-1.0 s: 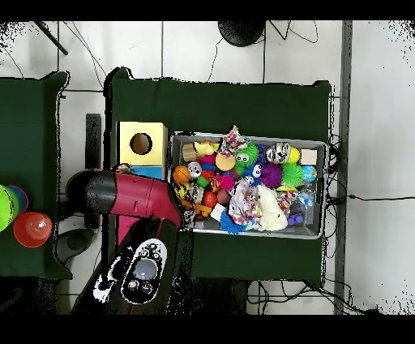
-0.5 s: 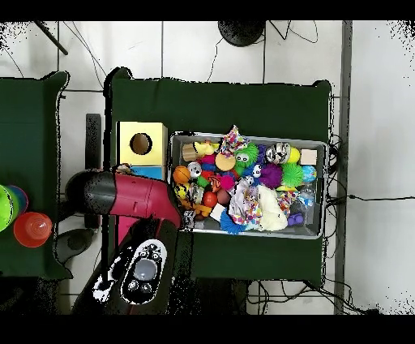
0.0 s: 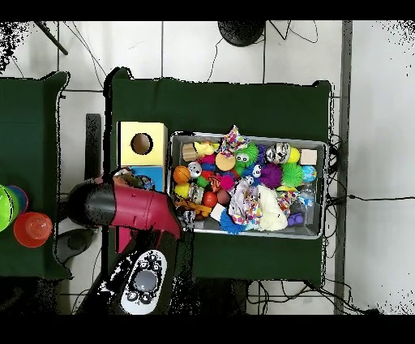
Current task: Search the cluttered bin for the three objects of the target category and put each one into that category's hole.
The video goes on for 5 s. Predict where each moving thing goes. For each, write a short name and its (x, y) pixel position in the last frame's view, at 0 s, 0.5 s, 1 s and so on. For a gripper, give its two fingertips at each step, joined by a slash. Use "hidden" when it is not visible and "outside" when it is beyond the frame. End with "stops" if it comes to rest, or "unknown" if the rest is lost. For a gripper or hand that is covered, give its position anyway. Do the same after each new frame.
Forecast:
gripper: (137, 173)/(144, 184) (137, 173)/(145, 184) (142, 177)/(150, 187) (147, 183)/(154, 194) (149, 208)/(156, 220) (147, 220)/(154, 233) (190, 163)/(197, 178) (237, 134)/(243, 151) (261, 128)/(268, 144) (267, 126)/(276, 141) (259, 127)/(268, 139)

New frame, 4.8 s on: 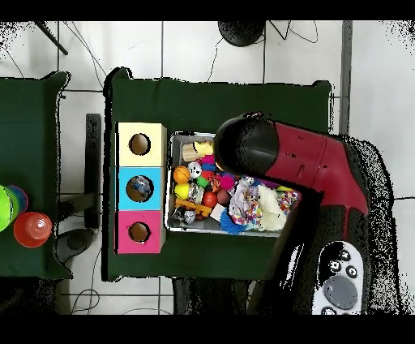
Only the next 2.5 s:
gripper: (262, 125)/(271, 138) (260, 126)/(270, 138) (286, 134)/(297, 147) (340, 144)/(353, 158) (362, 147)/(375, 162) (335, 145)/(347, 158)

